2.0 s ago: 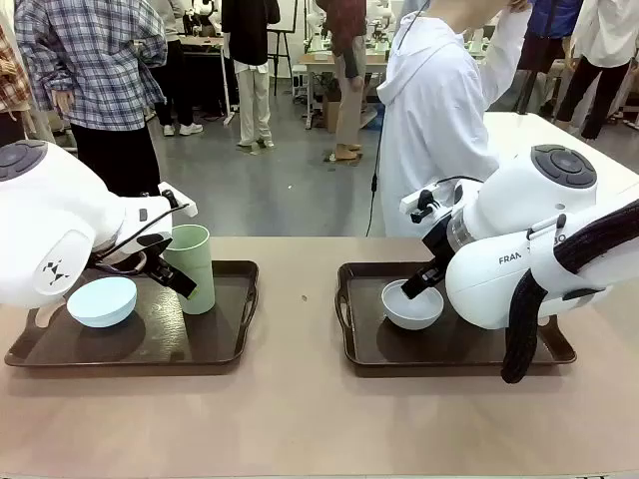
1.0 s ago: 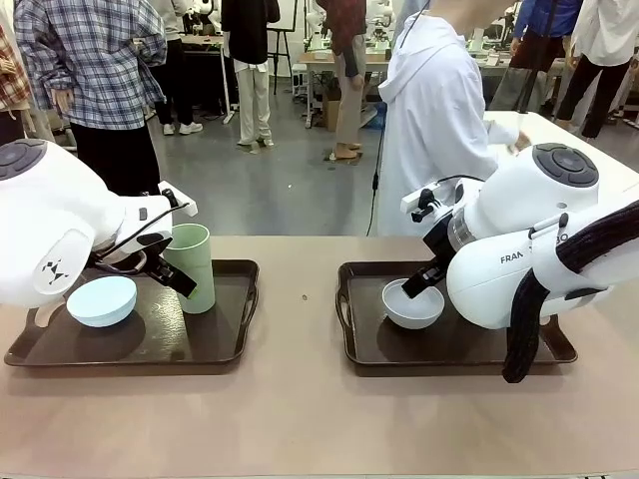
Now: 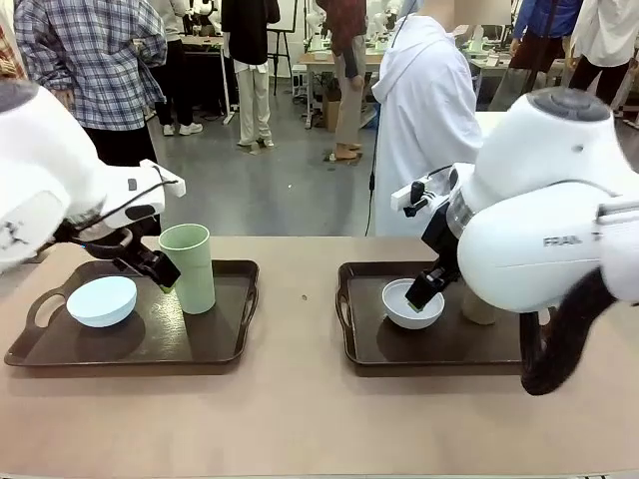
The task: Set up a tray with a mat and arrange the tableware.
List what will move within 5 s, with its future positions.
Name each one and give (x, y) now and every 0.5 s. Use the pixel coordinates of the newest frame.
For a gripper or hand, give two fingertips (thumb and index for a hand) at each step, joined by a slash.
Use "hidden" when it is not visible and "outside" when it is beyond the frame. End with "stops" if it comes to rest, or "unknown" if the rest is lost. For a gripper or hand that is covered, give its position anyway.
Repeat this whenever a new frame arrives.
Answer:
teal cloth mat: hidden (490, 147) (499, 152) (483, 167) (443, 179) (401, 183) (358, 187) (317, 176) (260, 167) (219, 172) (196, 185)
hand on the left: outside outside (502, 158)/(504, 167) (473, 167)/(476, 178) (426, 175)/(429, 185) (383, 173)/(380, 178) (340, 170)/(332, 170) (305, 159)/(296, 158) (251, 151)/(243, 149) (208, 157)/(198, 155) (180, 170)/(168, 170)
hand on the right: outside (498, 139)/(507, 141) (509, 143)/(518, 144) (491, 154)/(499, 155) (453, 165)/(459, 168) (423, 171)/(425, 177) (392, 178)/(390, 187) (344, 176)/(342, 183) (282, 173)/(281, 178) (244, 175)/(245, 181) (227, 183)/(230, 190)
robot's left gripper: (172, 287)/(132, 266) (163, 322)/(120, 300) (162, 316)/(118, 296) (118, 298)/(89, 297) (26, 251)/(10, 276) outside outside outside stops
robot's right gripper: (448, 278)/(413, 305) (487, 298)/(446, 324) (485, 294)/(444, 320) (556, 286)/(518, 287) outside/(627, 256) outside outside outside stops

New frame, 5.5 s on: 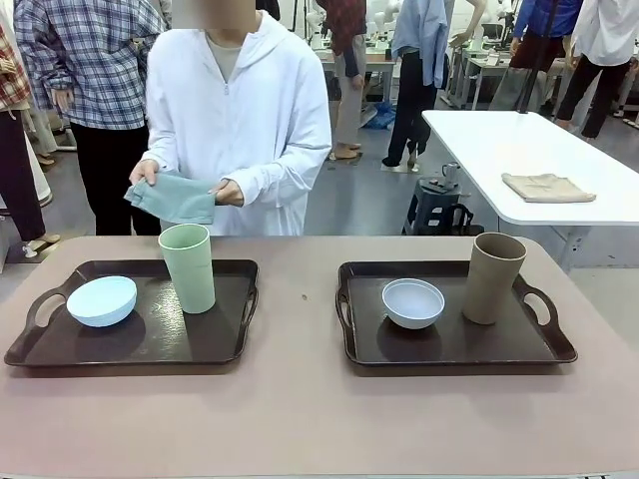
teal cloth mat: (174, 198) (163, 202) (152, 205) (144, 208) (150, 204) (155, 201) (163, 198) (172, 196) (182, 193) stops
hand on the left: (152, 183)/(137, 185) (141, 187)/(124, 189) (130, 190)/(111, 193) (123, 191)/(104, 194) (135, 179)/(117, 182) (147, 166)/(131, 170) (159, 158)/(145, 163) (172, 158)/(161, 163) (185, 157)/(176, 164) (181, 156)/(172, 163) (166, 154)/(154, 161)
hand on the right: (211, 191)/(215, 199) (202, 192)/(207, 200) (194, 194)/(199, 201) (188, 195)/(193, 202) (195, 191)/(195, 199) (202, 187)/(197, 196) (206, 181)/(198, 192) (205, 173)/(198, 186) (205, 165)/(197, 179) (213, 158)/(204, 172) (228, 153)/(217, 165)
robot's left gripper: outside outside outside outside outside outside outside outside outside outside (45, 226)/outside
robot's right gripper: outside outside outside outside outside outside (567, 148)/(547, 141) (474, 186)/(456, 194) (478, 178)/(461, 187) (374, 160)/(370, 189) (284, 215)/(287, 237)

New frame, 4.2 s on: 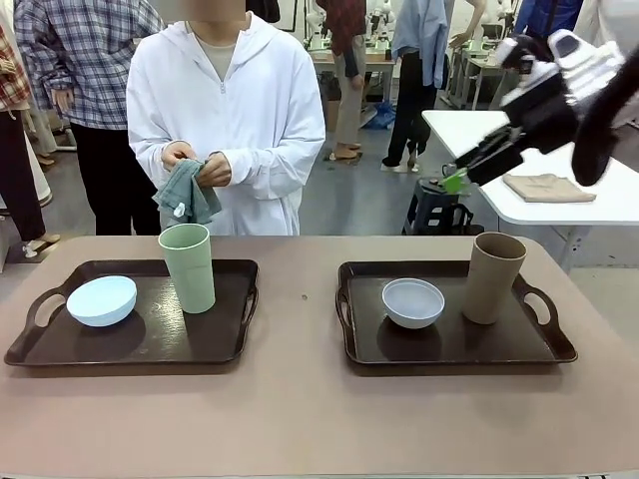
teal cloth mat: (186, 193) (186, 194) (184, 192) (172, 182) (160, 171) (155, 161) (181, 154) (190, 161) (190, 168) (195, 175) (199, 182)
hand on the left: (191, 157)/(183, 164) (175, 155)/(165, 162) (159, 149)/(146, 156) (139, 127)/(124, 133) (119, 105)/(102, 109) (113, 86)/(97, 90) (162, 81)/(155, 88) (169, 95)/(160, 101) (163, 115)/(151, 122) (172, 125)/(163, 135) (189, 124)/(186, 137)
hand on the right: (205, 162)/(197, 177) (219, 156)/(209, 169) (232, 155)/(221, 167) (238, 171)/(230, 181) (245, 187)/(239, 195) (242, 184)/(239, 192) (207, 108)/(203, 119) (191, 109)/(188, 118) (195, 115)/(195, 122) (193, 114)/(194, 122) (192, 122)/(193, 131)
robot's left gripper: outside (15, 199)/outside (58, 231)/(4, 241) (58, 231)/(4, 240) (63, 263)/(10, 268) (72, 282)/(22, 285) (89, 278)/(41, 284) (95, 281)/(48, 288) (98, 283)/(52, 290) (106, 287)/(61, 294) (109, 293)/(65, 298)
robot's right gripper: (452, 166)/(441, 187) (331, 174)/(330, 201) (269, 231)/(272, 251) (273, 229)/(276, 249) (249, 247)/(251, 269) (238, 253)/(238, 278) (224, 268)/(221, 292) (212, 261)/(206, 285) (201, 263)/(195, 286) (192, 267)/(186, 289) (191, 272)/(184, 294)

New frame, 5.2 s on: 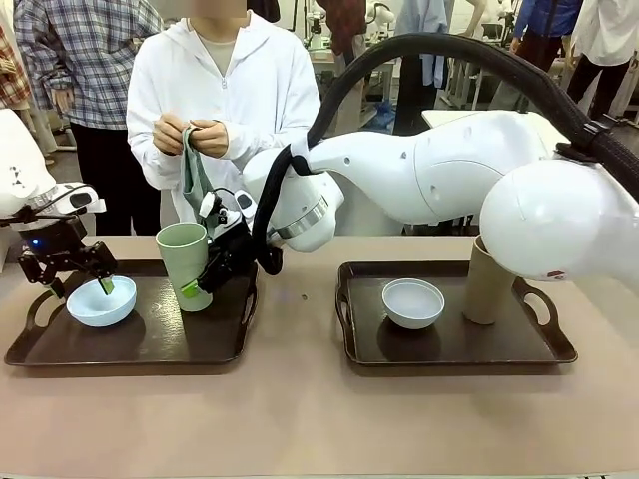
light blue bowl: (102, 301) (102, 301) (109, 293) (105, 291) (82, 261) (50, 232) (45, 227) stops
green cup: (186, 265) (184, 266) (184, 266) (189, 256) (193, 223) (200, 193) (198, 185) stops
teal cloth mat: (197, 183) (186, 195) (185, 202) (186, 188) (178, 167) (159, 138) (151, 178) (154, 253) (135, 287) (136, 335) (138, 334)
hand on the left: (189, 127)/(184, 139) (186, 144)/(179, 151) (191, 152)/(182, 160) (158, 141)/(152, 150) (108, 115)/(105, 124) (66, 60)/(70, 70) (49, 107)/(46, 120) (27, 233)/(24, 244) (9, 271)/(2, 288) (19, 294)/(23, 309) (83, 258)/(71, 270)
hand on the right: (191, 123)/(191, 135) (190, 144)/(184, 153) (200, 153)/(194, 161) (227, 143)/(222, 150) (255, 117)/(251, 124) (255, 69)/(251, 78) (254, 120)/(250, 130) (250, 233)/(247, 244) (238, 282)/(240, 300) (225, 295)/(246, 326) (254, 254)/(261, 266)
robot's left gripper: (106, 295)/(69, 298) (101, 295)/(73, 296) (90, 299)/(83, 299) (84, 300)/(82, 300) (56, 263)/(53, 264) (17, 231)/(14, 231) stops
robot's right gripper: (187, 277)/(182, 292) (184, 280)/(181, 293) (186, 276)/(182, 295) (192, 272)/(188, 290) (194, 232)/(193, 251) (200, 202)/(197, 223) stops

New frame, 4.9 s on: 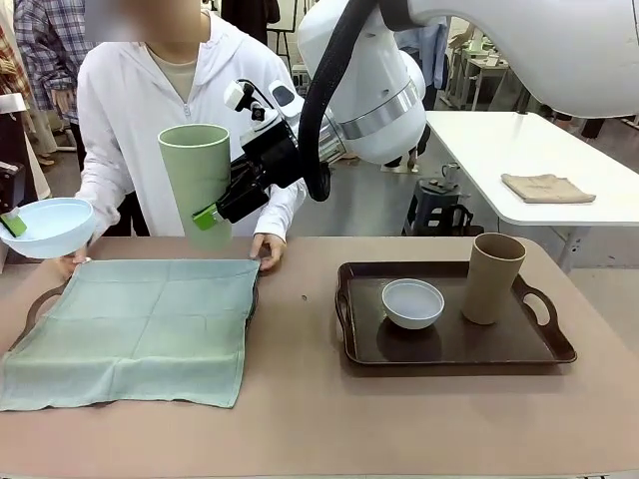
light blue bowl: (45, 228) (45, 228) (45, 228) (45, 228) (72, 263) (93, 272) (108, 280) (115, 288) (118, 291) stops
green cup: (199, 185) (199, 185) (199, 185) (199, 185) (198, 218) (196, 241) (197, 255) (202, 263) (205, 269) stops
hand on the left: (81, 260)/(69, 272) (91, 250)/(80, 258) (153, 235)/(138, 239) outside outside outside outside outside outside outside outside
hand on the right: (253, 255)/(261, 267) (260, 250)/(262, 261) (306, 234)/(313, 242) outside outside outside outside (364, 227)/(366, 236) outside outside outside
robot's left gripper: (19, 233)/(16, 234) (19, 233)/(16, 234) (19, 233)/(16, 234) (19, 233)/(16, 234) (45, 269)/(43, 269) (69, 283)/(67, 283) (86, 286)/(84, 287) (93, 294)/(91, 295) (105, 296)/(83, 300) (105, 303)/(83, 307) (106, 291)/(69, 298)
robot's right gripper: (200, 202)/(197, 223) (200, 202)/(197, 223) (200, 202)/(197, 223) (200, 202)/(197, 223) (204, 232)/(202, 254) (189, 253)/(187, 275) (197, 263)/(194, 284) (205, 276)/(202, 296) (206, 275)/(203, 297) (213, 278)/(210, 300) (239, 277)/(233, 295)

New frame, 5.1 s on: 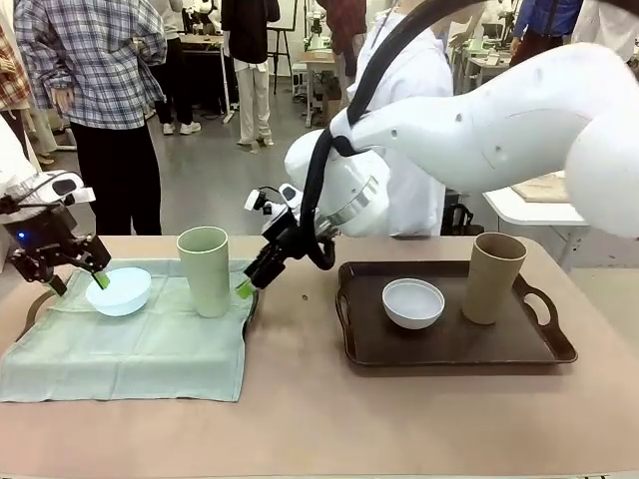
beige cloth mat: (546, 189) (546, 189) (546, 189) (546, 189) (545, 184) (537, 159) (529, 134) (529, 149) (496, 168) (449, 167) (401, 166)
hand on the left: outside outside outside outside (570, 189)/(583, 190) (561, 156)/(573, 157) (551, 124)/(562, 125) (532, 137)/(542, 141) (495, 146)/(490, 159) (439, 150)/(433, 162) (382, 155)/(375, 166)
hand on the right: outside outside outside outside outside outside (515, 160)/(525, 168) (520, 153)/(528, 163) (506, 152)/(504, 172) (466, 149)/(464, 165) (426, 146)/(424, 158)
robot's left gripper: (103, 286)/(64, 293) (80, 260)/(37, 262) (86, 245)/(32, 240) (87, 236)/(31, 231) (88, 239)/(32, 234) (88, 239)/(32, 234) (88, 239)/(32, 234) (76, 232)/(18, 229) (51, 224)/outside (37, 213)/outside outside
robot's right gripper: (252, 277)/(243, 294) (328, 266)/(303, 271) (397, 241)/(356, 247) (428, 239)/(379, 252) (423, 238)/(376, 250) (423, 238)/(376, 251) (423, 238)/(376, 251) (456, 241)/(406, 249) (598, 264)/(549, 240) (601, 265)/(558, 239) outside

